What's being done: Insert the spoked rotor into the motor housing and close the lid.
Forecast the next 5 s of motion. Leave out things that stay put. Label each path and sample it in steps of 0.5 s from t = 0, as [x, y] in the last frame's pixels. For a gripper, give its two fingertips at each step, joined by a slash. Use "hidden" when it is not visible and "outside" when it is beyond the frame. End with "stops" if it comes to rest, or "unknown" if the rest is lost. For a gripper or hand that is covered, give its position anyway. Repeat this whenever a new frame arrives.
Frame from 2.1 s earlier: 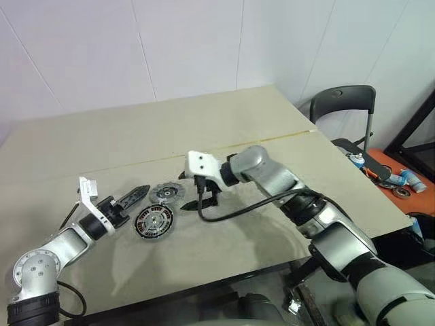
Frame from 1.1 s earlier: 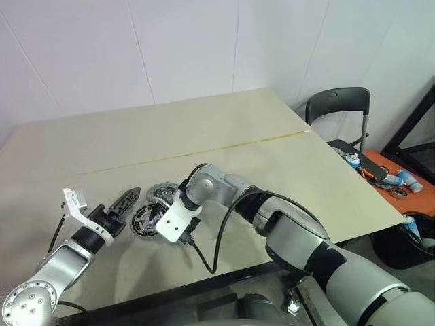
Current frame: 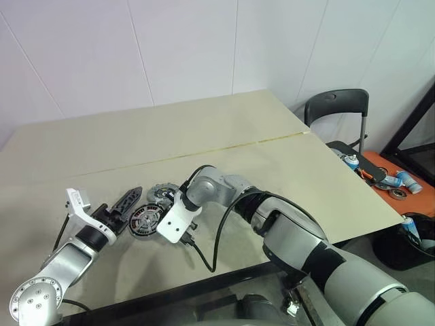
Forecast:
round motor housing: [147, 221] [152, 218] [168, 213] [186, 212] [198, 212] stops
spoked rotor: [147, 219] [152, 216] [169, 211] [187, 209] [199, 209] stops
grey motor lid: [164, 194] [166, 192] [176, 189] [194, 187] [204, 186] [196, 187] stops
left gripper: [142, 187]/[141, 190] [144, 187]/[143, 190] [148, 186]/[146, 190] [152, 185]/[150, 188] [154, 185]/[152, 188] [153, 185]/[151, 188] [156, 180]/[153, 184] [156, 178]/[154, 182] [155, 180]/[153, 184] [154, 180]/[152, 183] [158, 181]/[156, 185]
right gripper: [165, 223]/[158, 217] [170, 220]/[163, 214] [185, 217]/[178, 211] [204, 215]/[197, 210] [217, 216]/[209, 209] [226, 217]/[217, 208] [220, 199]/[217, 194] [202, 193]/[203, 190] [196, 203]/[197, 200] [212, 201]/[213, 198] [226, 198]/[220, 192]

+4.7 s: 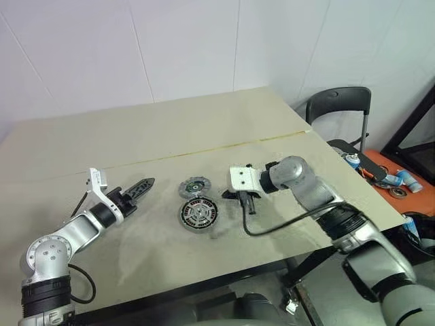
round motor housing: [199, 215] [199, 215] [199, 215] [199, 215] [203, 209] [214, 208] [209, 212] [205, 211] stops
spoked rotor: [199, 212] [199, 212] [199, 212] [199, 212] [205, 206] [215, 204] [209, 209] [205, 208] stops
grey motor lid: [195, 187] [195, 187] [195, 187] [195, 187] [209, 183] [226, 186] [235, 195] [236, 197] [237, 197] [237, 199] [237, 202]
left gripper: [155, 178]/[153, 181] [160, 183]/[158, 187] [156, 187]/[154, 191] [156, 187]/[154, 190] [157, 187]/[155, 190] [158, 186]/[156, 188] [162, 186]/[159, 186] stops
right gripper: [222, 196]/[224, 194] [230, 200]/[217, 191] [229, 213]/[215, 205] [224, 215]/[214, 208] [223, 214]/[217, 209] [228, 213]/[223, 207] [219, 218]/[216, 211] [217, 218]/[212, 208] [225, 221]/[215, 207] [223, 221]/[214, 208] [220, 217]/[214, 210]

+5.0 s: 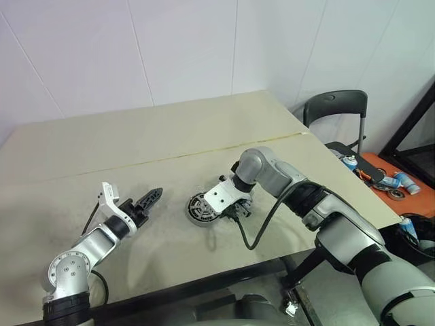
grey motor lid: [237, 202] [238, 203] [233, 202] [235, 202] [237, 201] [237, 200] [237, 200] [239, 200] [236, 200] [236, 196] [233, 190]
left gripper: [163, 188]/[160, 189] [163, 188]/[160, 189] [163, 189]/[160, 191] [167, 187]/[163, 187] [182, 192]/[175, 184] [190, 198]/[183, 188] [191, 200]/[184, 190] [190, 201]/[184, 192] [193, 202]/[186, 193] stops
right gripper: [220, 217]/[214, 210] [216, 216]/[213, 209] [210, 213]/[206, 204] [222, 204]/[217, 191] [245, 191]/[246, 190] [252, 207]/[254, 209] [247, 210]/[249, 212] [244, 208]/[246, 211] [245, 204]/[246, 208] [244, 202]/[245, 205] [241, 196]/[242, 198]

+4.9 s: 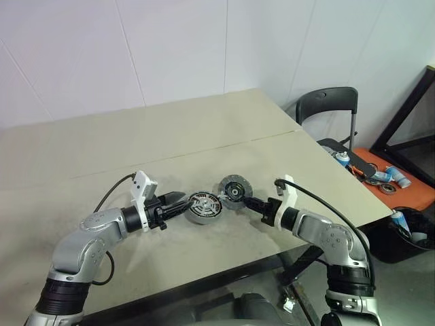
grey motor lid: [235, 192] [224, 182] [216, 188] [210, 195] [208, 203] stops
left gripper: [194, 202]/[186, 194] [194, 201]/[186, 192] [192, 201]/[185, 194] [189, 203]/[182, 197] [188, 202]/[180, 196] [188, 202]/[181, 195] [187, 201]/[180, 194] [186, 200]/[178, 194] stops
right gripper: [243, 199]/[244, 202] [233, 185]/[236, 181] [226, 186]/[227, 181] [222, 195]/[219, 188] [224, 203]/[219, 189] [230, 178]/[235, 165] [224, 187]/[230, 170] [214, 203]/[220, 184] [205, 217]/[211, 195] [203, 212]/[212, 193] [203, 212]/[213, 190]

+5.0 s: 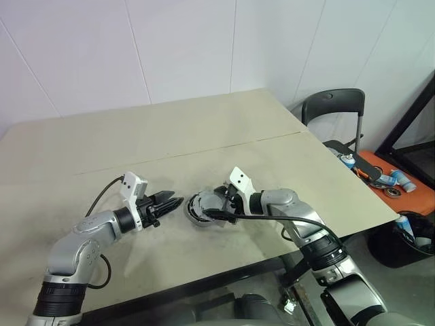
grey motor lid: [210, 206] [209, 205] [206, 204] [202, 201] [204, 200] stops
left gripper: [184, 198]/[175, 192] [184, 199]/[175, 193] [184, 199]/[175, 193] [185, 200]/[176, 194] [186, 199]/[177, 193] [187, 198]/[177, 193] [188, 197]/[178, 191] [188, 196]/[178, 190] [196, 193]/[187, 188] [205, 192]/[199, 189] [209, 195]/[204, 193]
right gripper: [203, 212]/[213, 190] [201, 212]/[209, 192] [198, 210]/[207, 191] [194, 208]/[204, 190] [196, 207]/[206, 190] stops

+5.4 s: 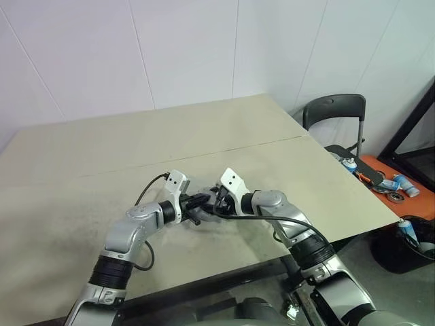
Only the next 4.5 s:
left gripper: [211, 196]/[205, 194] [210, 196]/[205, 194] [210, 196]/[205, 194] [212, 195]/[207, 192] [212, 193]/[206, 190] [211, 193]/[205, 190] [198, 199]/[193, 196] [196, 198]/[191, 195] [189, 203]/[184, 201] [184, 208]/[179, 205]
right gripper: [200, 207]/[209, 190] [200, 207]/[211, 189] [200, 207]/[212, 189] [210, 198]/[222, 179] [221, 201]/[228, 195] [213, 204]/[216, 206] [211, 211]/[214, 212] [204, 206]/[207, 208] [201, 201]/[204, 203] [199, 198]/[202, 200]

